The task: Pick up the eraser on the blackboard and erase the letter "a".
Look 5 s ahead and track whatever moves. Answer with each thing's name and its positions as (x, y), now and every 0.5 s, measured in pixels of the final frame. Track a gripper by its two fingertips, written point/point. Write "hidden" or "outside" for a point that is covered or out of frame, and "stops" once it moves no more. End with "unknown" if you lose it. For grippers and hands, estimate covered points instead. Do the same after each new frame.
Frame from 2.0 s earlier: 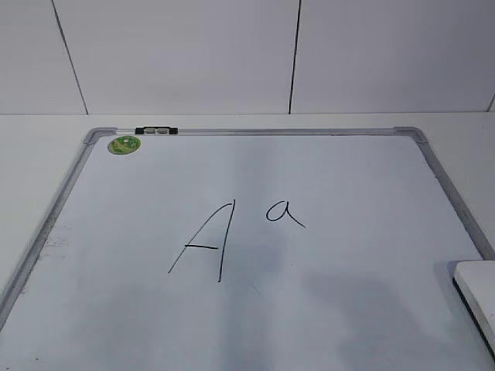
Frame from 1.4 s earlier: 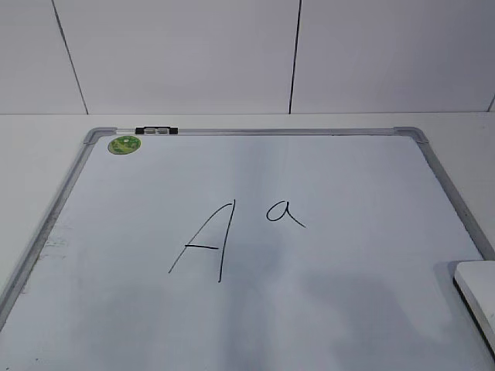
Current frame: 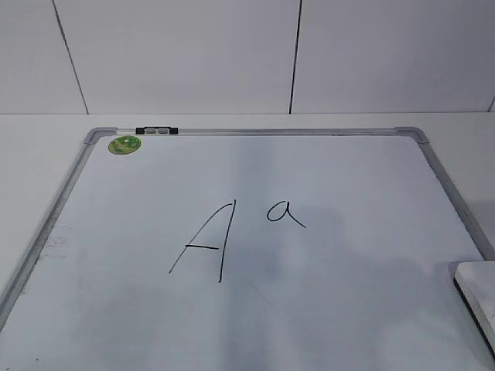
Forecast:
white whiteboard eraser: (493, 309) (493, 309) (493, 309) (493, 309) (493, 309) (493, 309) (493, 309) (493, 309) (493, 309) (493, 309) (493, 299)
robot's right gripper: outside outside outside outside outside outside (493, 328)/outside (481, 330)/outside (478, 333)/outside (485, 332)/outside (486, 329)/outside

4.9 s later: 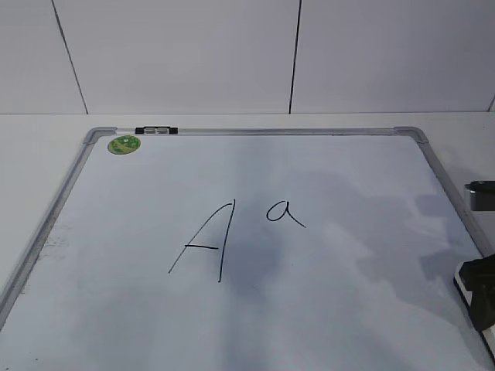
white whiteboard eraser: (493, 309) (493, 266) (474, 225) (448, 252) (447, 254) (447, 254) (455, 245) (457, 240) stops
robot's left gripper: outside outside outside outside outside outside outside (22, 131)/(42, 130) (52, 172)/(70, 170) (56, 188)/(76, 187) (48, 211)/(69, 208)
robot's right gripper: (486, 332)/outside (487, 278)/outside (445, 235)/(493, 227) (430, 266)/(476, 246) (431, 270)/(477, 249) (431, 270)/(476, 248) (438, 265)/(482, 241) (442, 258)/(486, 233) stops

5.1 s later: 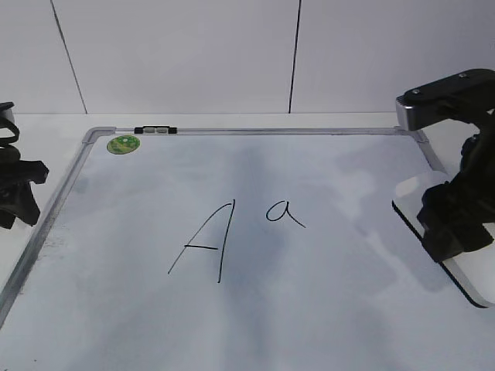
white whiteboard eraser: (457, 240) (457, 240) (457, 240) (457, 240) (457, 240) (457, 240) (457, 240) (457, 240) (448, 246) (413, 240) (367, 226)
robot's left gripper: (43, 209)/(64, 206) (47, 221)/(67, 218) (51, 218)/(70, 216) (51, 224)/(70, 222) (54, 223)/(67, 221) (56, 221)/(68, 220) (61, 224)/(72, 222) (65, 224)/(71, 223) stops
robot's right gripper: (442, 259)/(486, 234) (442, 259)/(486, 234) (442, 259)/(486, 234) (442, 259)/(486, 234) (442, 259)/(486, 234) (442, 259)/(486, 234) (442, 259)/(486, 234) (442, 259)/(486, 234) (440, 262)/(483, 237) (379, 225)/(420, 205) (318, 197)/(354, 182)

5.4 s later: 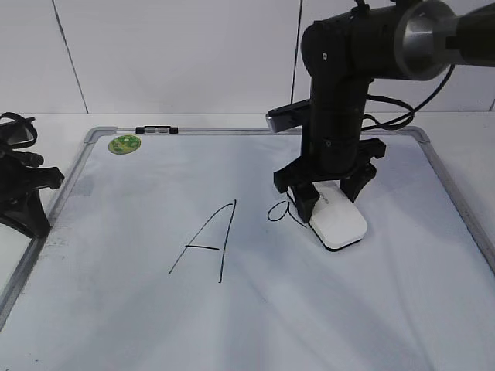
white whiteboard eraser: (327, 213) (325, 216) (303, 226) (290, 232) (301, 226) (320, 208) (360, 152) (400, 97) (450, 84) (479, 128) (482, 165)
robot's right gripper: (306, 219)/(340, 205) (302, 224)/(335, 210) (280, 235)/(313, 218) (268, 242)/(301, 224) (285, 231)/(319, 217) (295, 222)/(330, 210) (320, 122)/(361, 111) (367, 75)/(415, 62) (431, 62)/(482, 55) (458, 132)/outside (456, 167)/outside

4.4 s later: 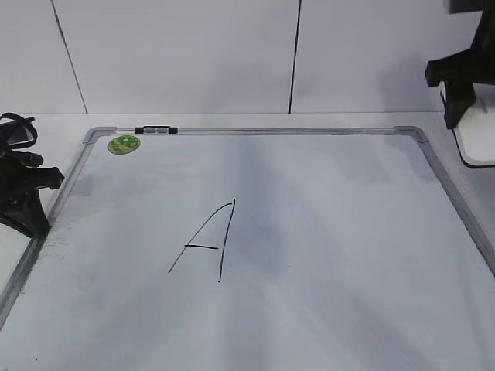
white whiteboard eraser: (477, 124) (485, 161) (461, 194) (454, 207) (451, 212) stops
robot's left gripper: (68, 223)/(70, 223) (68, 223)/(70, 223) (69, 223)/(70, 223) (69, 223)/(71, 223) (69, 223)/(71, 223) (69, 223)/(71, 223) (69, 223)/(71, 223) (69, 223)/(71, 223) (69, 223)/(71, 223) (59, 211)/(79, 208) (46, 160)/(71, 156)
robot's right gripper: (456, 123)/outside (461, 161)/outside (439, 194)/(483, 194) (431, 212)/(474, 212) (430, 213)/(471, 212) (430, 212)/(471, 211) (426, 212)/(467, 212) (428, 212)/(470, 212) (425, 212)/(473, 212) (427, 215)/(475, 215) (430, 204)/(479, 204)

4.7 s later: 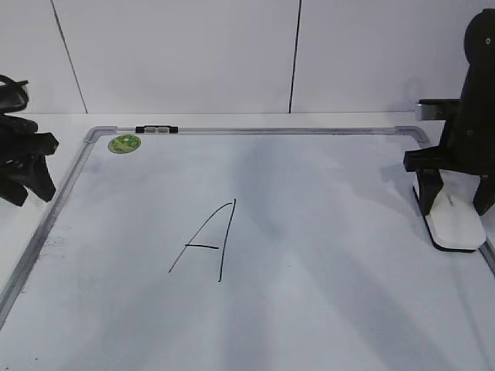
robot's left gripper: (55, 188)/(79, 184) (33, 135)/(60, 131) outside/(14, 64) outside outside outside outside outside outside outside outside
robot's right gripper: (428, 213)/(476, 213) (436, 190)/(487, 190) (469, 118)/outside outside outside stops

